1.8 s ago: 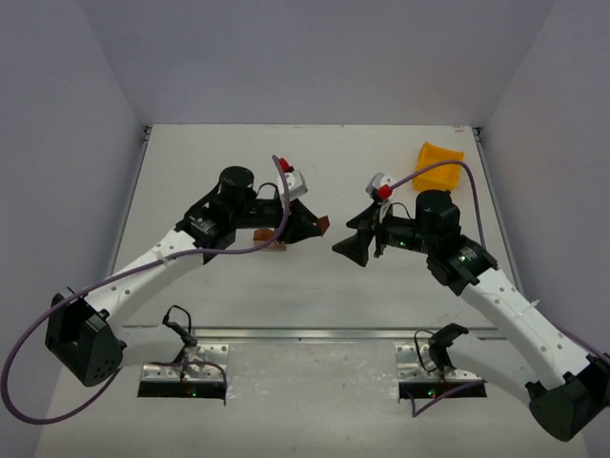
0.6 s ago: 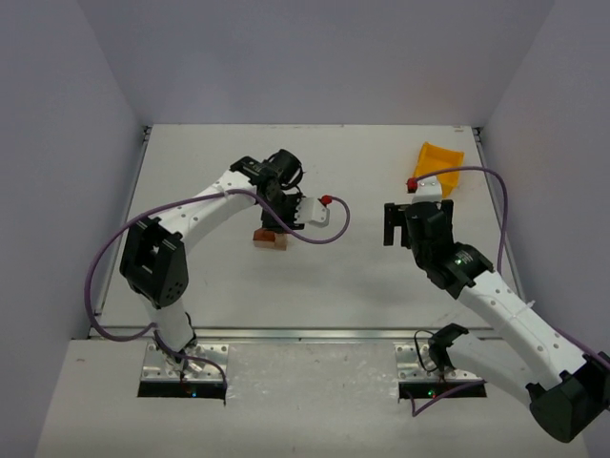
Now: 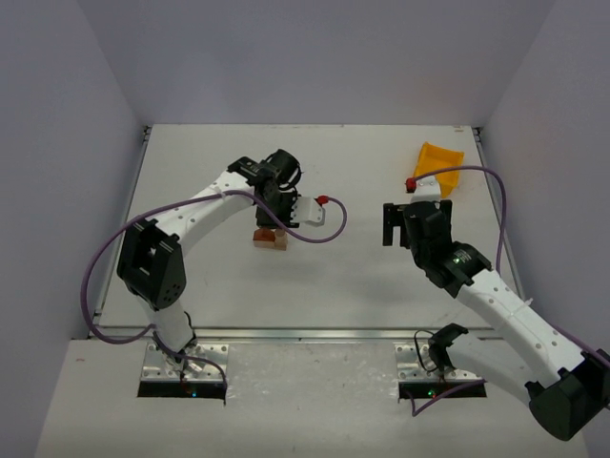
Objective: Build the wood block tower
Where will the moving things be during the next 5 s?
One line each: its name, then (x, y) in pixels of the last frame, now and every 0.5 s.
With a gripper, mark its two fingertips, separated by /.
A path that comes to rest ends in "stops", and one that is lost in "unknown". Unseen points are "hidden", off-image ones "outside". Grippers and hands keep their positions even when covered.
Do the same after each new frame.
robot's left gripper: (276, 219)/(275, 226) (279, 220)/(278, 227) (281, 223)/(280, 230) (283, 225)/(281, 232) (281, 226)/(280, 233) (281, 228)/(279, 234) (281, 228)/(279, 234) (281, 228)/(280, 234) (281, 227)/(280, 234) (283, 221)/(278, 240) (291, 199)/(285, 231)

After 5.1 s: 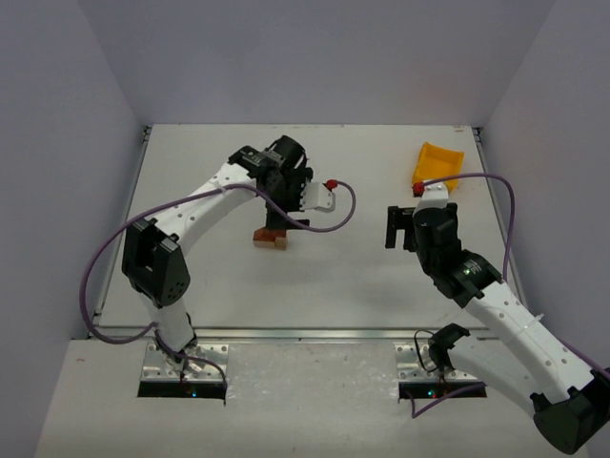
robot's left gripper: (292, 195)/(287, 228) (306, 100)/(333, 132) (213, 180)/(248, 173) (196, 209)/(229, 196) (194, 211)/(227, 197) (194, 215)/(227, 201) (194, 216)/(226, 203) (194, 220)/(227, 206) stops
robot's right gripper: (390, 224)/(426, 224) (381, 228)/(416, 227) (380, 242)/(413, 243) (383, 245)/(416, 249) (374, 249)/(406, 250) (350, 253)/(378, 248) (347, 245)/(375, 239) (298, 247)/(323, 227) (284, 245)/(304, 220) (274, 238)/(294, 213) (274, 236)/(294, 211)

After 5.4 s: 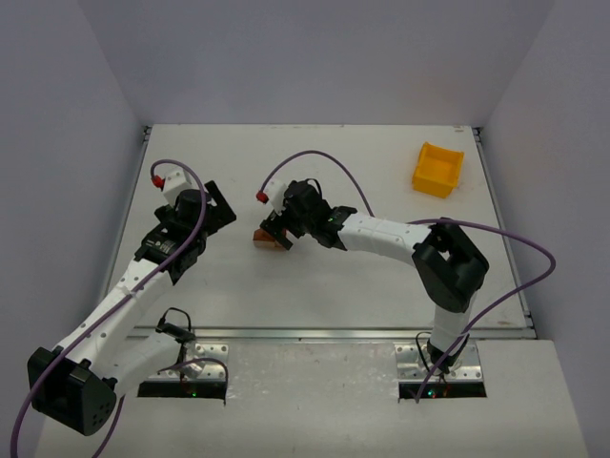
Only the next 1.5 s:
robot's right gripper: (276, 234)/(296, 209) (277, 232)/(297, 208) (272, 239)/(290, 213) (318, 232)/(347, 214)

